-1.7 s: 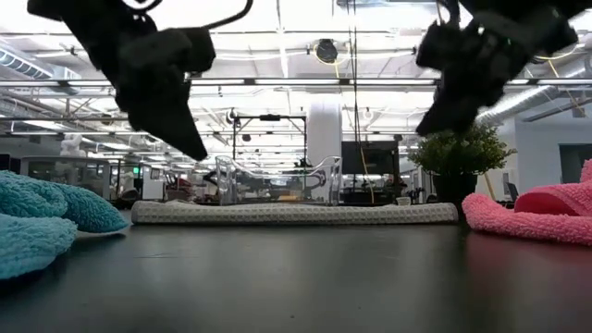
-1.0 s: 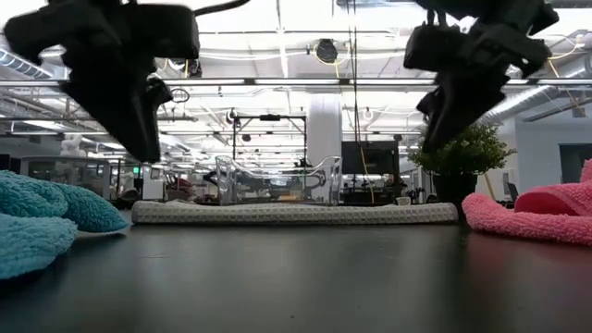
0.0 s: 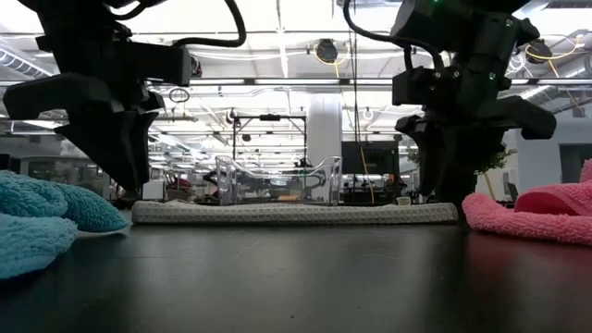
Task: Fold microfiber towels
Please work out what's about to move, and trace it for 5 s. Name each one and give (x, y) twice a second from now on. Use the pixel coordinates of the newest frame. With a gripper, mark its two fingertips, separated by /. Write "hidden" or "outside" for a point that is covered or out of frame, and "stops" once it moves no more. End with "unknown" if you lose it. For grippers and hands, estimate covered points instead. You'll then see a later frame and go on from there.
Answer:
gray waffle-weave towel: (294, 213) (294, 213) (294, 213) (294, 213) (294, 213) (294, 213) (292, 212) (294, 201) (292, 192) stops
left gripper: (132, 192)/(147, 183) (131, 202)/(146, 193) (131, 210)/(147, 200) (134, 215)/(149, 203) (136, 219)/(151, 206) (140, 221)/(152, 210) (145, 220)/(152, 216) (163, 182)/(169, 178) (172, 173)/(177, 171) (175, 180)/(181, 177) (178, 187)/(184, 184)
right gripper: (442, 202)/(423, 194) (445, 209)/(427, 201) (447, 214)/(431, 205) (449, 218)/(433, 208) (450, 222)/(435, 210) (449, 220)/(435, 209) (442, 209)/(435, 203) (428, 173)/(422, 167) (409, 165)/(404, 160) (405, 169)/(400, 165) (401, 173)/(396, 169)

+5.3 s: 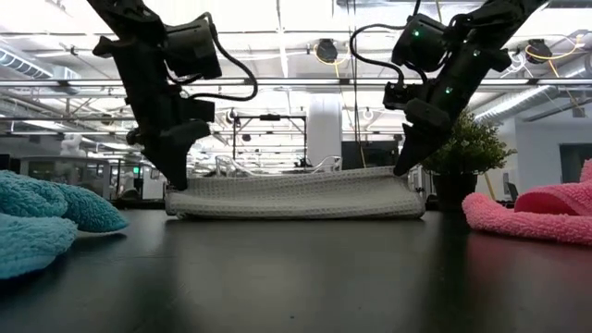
gray waffle-weave towel: (294, 197) (294, 206) (293, 207) (293, 208) (293, 208) (293, 208) (300, 209) (293, 209) stops
left gripper: (180, 191)/(186, 188) (193, 183)/(199, 179) (199, 189)/(204, 186) (195, 202)/(201, 199) (194, 204)/(201, 202) (194, 204)/(201, 202) (194, 204)/(201, 202) (203, 188)/(208, 184) (199, 191)/(205, 188) (197, 192)/(204, 189) (190, 202)/(197, 199)
right gripper: (399, 176)/(393, 172) (393, 167)/(388, 162) (391, 176)/(386, 172) (400, 202)/(395, 199) (400, 208)/(395, 205) (391, 201)/(386, 197) (412, 215)/(406, 211) (402, 171)/(397, 166) (425, 189)/(417, 182) (410, 212)/(417, 203) (410, 211)/(414, 203)

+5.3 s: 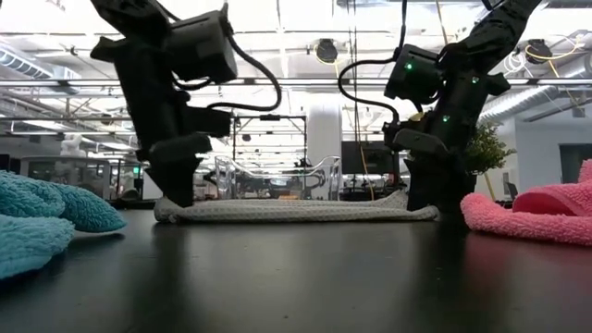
gray waffle-weave towel: (295, 209) (313, 207) (330, 205) (342, 202) (327, 195) (305, 193) (279, 193) (253, 194) (241, 202) stops
left gripper: (185, 208)/(192, 204) (196, 200)/(203, 196) (207, 191)/(214, 187) (213, 181)/(220, 177) (193, 166)/(200, 163) (159, 148)/(166, 145) (155, 145)/(162, 143) (152, 143)/(158, 141) (155, 143)/(161, 140) (172, 159)/(179, 155) (193, 183)/(202, 178)
right gripper: (411, 211)/(413, 203) (424, 204)/(424, 196) (436, 196)/(436, 188) (440, 183)/(439, 175) (398, 151)/(396, 144) (335, 140)/(333, 134) (286, 140)/(285, 134) (237, 140)/(236, 134) (251, 153)/(243, 140) (285, 147)/(278, 137) (320, 121)/(314, 114)

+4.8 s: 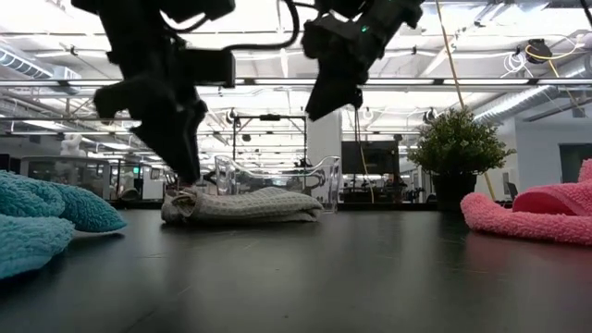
left gripper: (191, 184)/(199, 179) (197, 182)/(206, 176) (204, 181)/(214, 174) (205, 177)/(215, 170) (185, 172)/(194, 167) (176, 175)/(193, 167) (181, 179)/(202, 167) (190, 188)/(209, 176) (192, 203)/(216, 191) (203, 201)/(224, 192) (195, 188)/(211, 182)
right gripper: (313, 121)/(306, 115) (332, 121)/(326, 113) (352, 121)/(345, 111) (367, 121)/(361, 109) stops

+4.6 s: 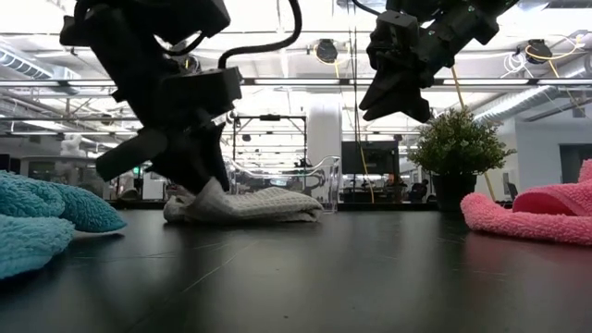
gray waffle-weave towel: (242, 204) (232, 202) (227, 200) (221, 203) (219, 203) (219, 204) (219, 204) (231, 206) (275, 206) (322, 204) (322, 204)
left gripper: (207, 197)/(227, 190) (193, 186)/(207, 180) (187, 180)/(201, 172) (179, 190)/(195, 183) (163, 167)/(175, 158) (147, 155)/(160, 152) (131, 147)/(148, 153) (135, 149)/(152, 155) (148, 150)/(166, 154) (202, 147)/(218, 146) (280, 156)/(290, 151)
right gripper: (366, 120)/(361, 109) (367, 122)/(361, 110) (368, 122)/(361, 110) (368, 122)/(362, 110) (359, 113)/(354, 103) (311, 138)/(306, 130) (254, 171)/(250, 166) (275, 202)/(270, 197) (315, 199)/(310, 195) (351, 176)/(346, 172) (363, 152)/(357, 148)

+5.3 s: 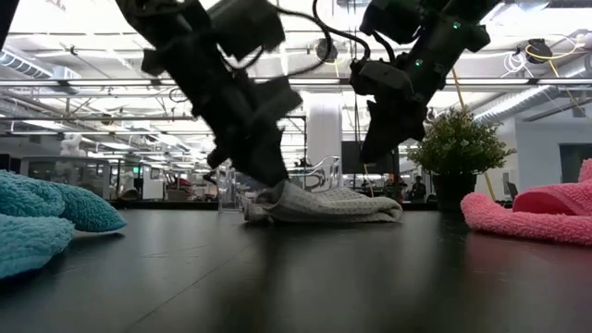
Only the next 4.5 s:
gray waffle-weave towel: (322, 204) (317, 205) (314, 205) (313, 205) (311, 206) (309, 206) stops
left gripper: (278, 190)/(288, 183) (268, 197)/(279, 190) (263, 200)/(274, 194) stops
right gripper: (365, 165)/(361, 160) (363, 177)/(359, 172) (362, 190)/(357, 185) (357, 197)/(352, 192) (352, 198)/(347, 194) (350, 199)/(346, 194) (353, 201)/(347, 196) (351, 205)/(345, 201) (343, 208)/(337, 203) (335, 211)/(330, 206)

